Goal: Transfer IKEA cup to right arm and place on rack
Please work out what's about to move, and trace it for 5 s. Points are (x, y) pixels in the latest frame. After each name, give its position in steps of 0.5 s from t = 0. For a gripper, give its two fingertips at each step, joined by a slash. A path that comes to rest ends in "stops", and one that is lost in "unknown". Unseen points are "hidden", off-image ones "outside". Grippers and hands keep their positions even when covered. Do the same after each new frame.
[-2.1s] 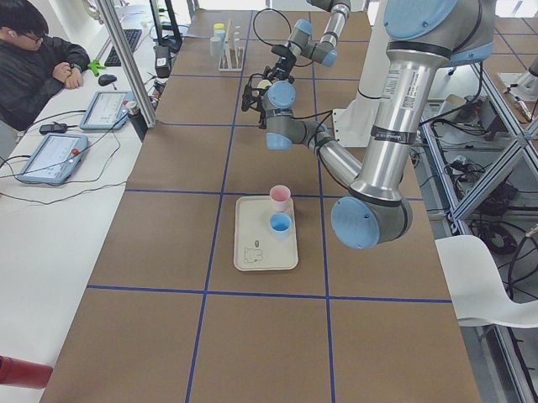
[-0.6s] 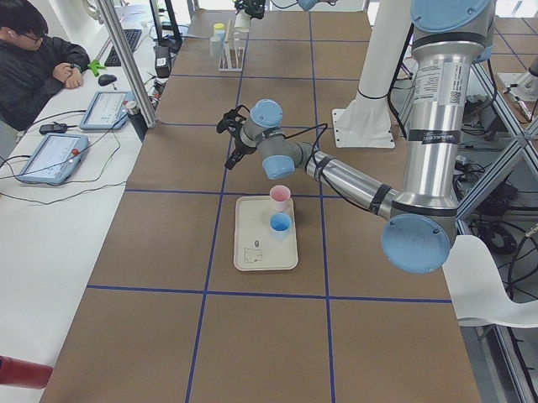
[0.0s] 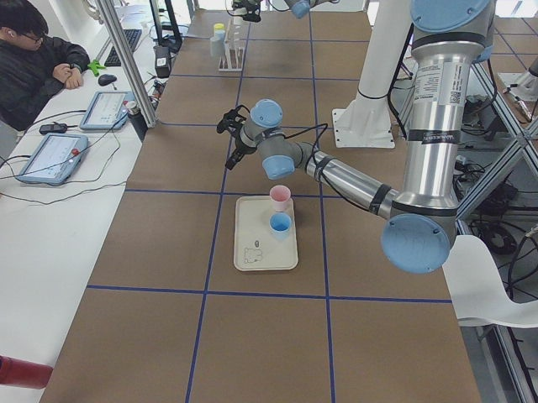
white cup: (237, 19) (235, 26) (234, 30) (234, 32) (234, 34) (236, 36) stops
robot's left gripper: (230, 166)/(244, 149) (230, 166)/(244, 149) (230, 166)/(244, 149) (230, 166)/(244, 149) (230, 166)/(244, 149) (230, 166)/(244, 149) (230, 166)/(244, 149) (230, 166)/(244, 149) (228, 169)/(241, 153) (225, 181)/(238, 164) (241, 208)/(254, 190)
robot's right gripper: (246, 12)/(235, 11) (243, 14)/(232, 12) (241, 16)/(230, 14) (241, 18)/(231, 16) (243, 21)/(232, 19) (244, 23)/(233, 21) (244, 27)/(234, 26) (246, 27)/(232, 25) (243, 30)/(228, 25) (248, 43)/(234, 33) (256, 59)/(244, 50)

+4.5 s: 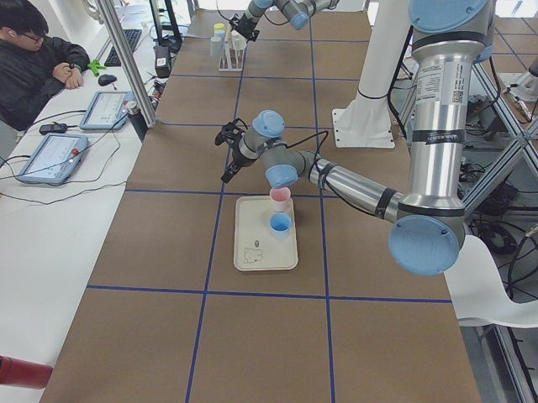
blue cup: (281, 226) (281, 226) (281, 226) (280, 226) (278, 225) (269, 225) (264, 178) (259, 130) (256, 102) hidden hidden
robot's left gripper: (224, 180)/(238, 163) (240, 207)/(253, 189) (258, 228)/(270, 210) (264, 240)/(276, 223) (269, 234)/(271, 231) (262, 232)/(262, 232) (250, 191)/(250, 190) (253, 133)/(253, 133) (267, 104)/(267, 103) (276, 91)/(276, 90) (278, 92)/(278, 92)
robot's right gripper: (248, 42)/(233, 32) (256, 59)/(244, 49) (261, 63)/(250, 56) (261, 64)/(250, 56) (261, 64)/(250, 56) (263, 66)/(251, 59) (266, 72)/(254, 65) (269, 87)/(256, 81) (280, 98)/(265, 93) (287, 97)/(272, 93) (289, 97)/(273, 92)

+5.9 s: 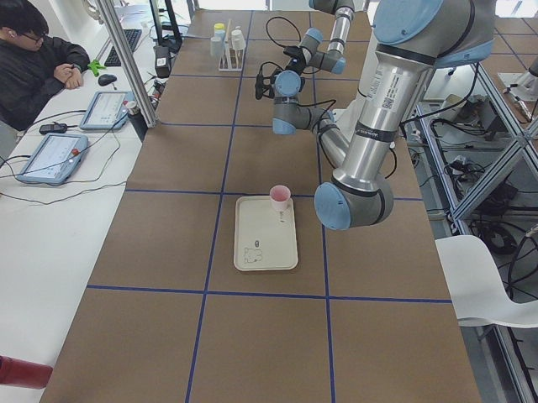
blue cup: hidden hidden hidden hidden hidden hidden (266, 86) (259, 69) (251, 48) (244, 34) (241, 34)
robot's left gripper: (278, 95)/(278, 94) (279, 96)/(279, 95) (278, 97)/(278, 96) (277, 97)/(277, 97) (277, 97)/(277, 91) (267, 107)/(270, 86) (245, 144)/(254, 124) (223, 178)/(237, 161) (218, 186)/(234, 171) stops
robot's right gripper: (289, 97)/(272, 90) (288, 96)/(271, 89) (288, 96)/(271, 89) (287, 97)/(272, 90) (284, 97)/(272, 91) (281, 99)/(270, 93) (273, 96)/(263, 88) (264, 75)/(255, 65) (257, 50)/(247, 41) (253, 24)/(242, 17) (249, 16)/(238, 13)

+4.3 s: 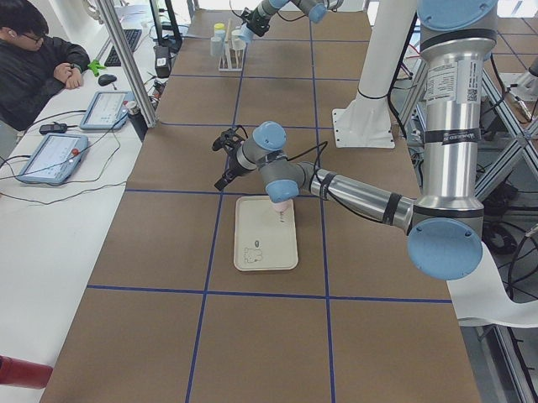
blue cup: (245, 34) (242, 34) (238, 34) (235, 36) (235, 38) (234, 40) (235, 43) (236, 45) stops
robot's left gripper: (218, 187)/(234, 171) (218, 187)/(234, 171) (218, 187)/(234, 171) (218, 186)/(234, 170) (218, 186)/(234, 169) (219, 186)/(234, 169) (219, 186)/(234, 170) (219, 186)/(234, 170) (220, 185)/(234, 168) (228, 183)/(242, 166) (243, 194)/(256, 176)
robot's right gripper: (254, 32)/(244, 25) (250, 16)/(238, 12) (249, 18)/(237, 17) (246, 25)/(234, 23) (245, 26)/(234, 25) (244, 30)/(233, 29) (244, 33)/(233, 31) (247, 35)/(232, 33) (245, 41)/(230, 35) (249, 53)/(235, 42) (255, 65)/(243, 54)

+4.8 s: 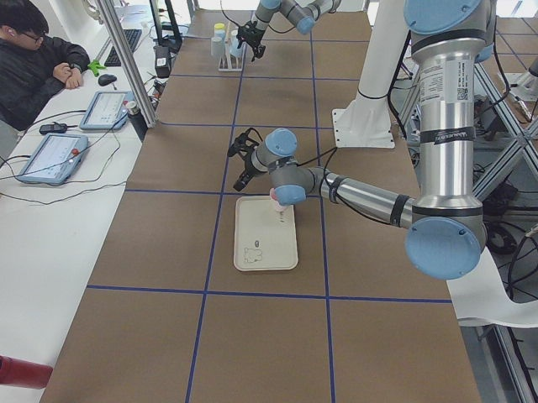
pink cup: (280, 198) (280, 198) (280, 198) (279, 195) (278, 190) (277, 185) (276, 147) hidden hidden hidden hidden
robot's left gripper: (237, 186)/(250, 169) (250, 201)/(262, 183) (266, 205)/(276, 188) (270, 205)/(275, 197) (272, 200)/(273, 200) (272, 190)/(272, 190) (272, 155)/(273, 155) (272, 113)/(272, 113) (272, 99)/(272, 98) (277, 97)/(277, 97) (279, 99)/(279, 98)
robot's right gripper: (253, 62)/(240, 50) (255, 66)/(244, 56) (255, 67)/(244, 57) (255, 68)/(244, 57) (256, 68)/(244, 58) (257, 72)/(245, 62) (262, 87)/(249, 78) (273, 102)/(259, 96) (287, 108)/(272, 102) (294, 108)/(277, 102) (294, 106)/(277, 100)

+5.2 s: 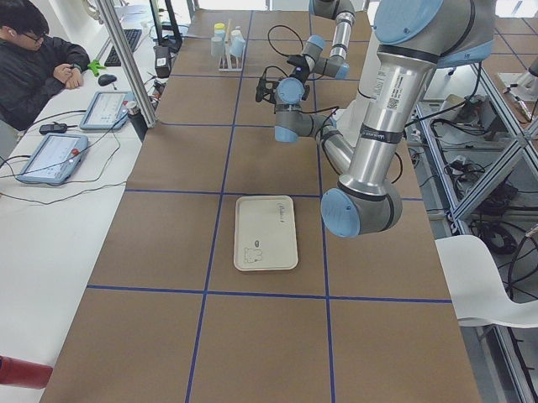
pink cup: hidden hidden hidden hidden hidden hidden hidden (251, 52) (248, 25) (248, 10) (249, 7)
robot's left gripper: (278, 100)/(278, 100) (277, 104)/(277, 104) (277, 104)/(278, 104) (277, 104)/(278, 104) (277, 108)/(279, 97) (269, 121)/(275, 100) (248, 159)/(259, 141) (237, 181)/(252, 165) stops
robot's right gripper: (294, 106)/(277, 100) (295, 106)/(277, 100) (294, 106)/(278, 100) (291, 104)/(278, 100) (290, 103)/(278, 99) (284, 104)/(272, 99) (273, 94)/(263, 87) (260, 57)/(250, 49) (254, 22)/(243, 15) (257, 3)/outside (253, 4)/(243, 2)

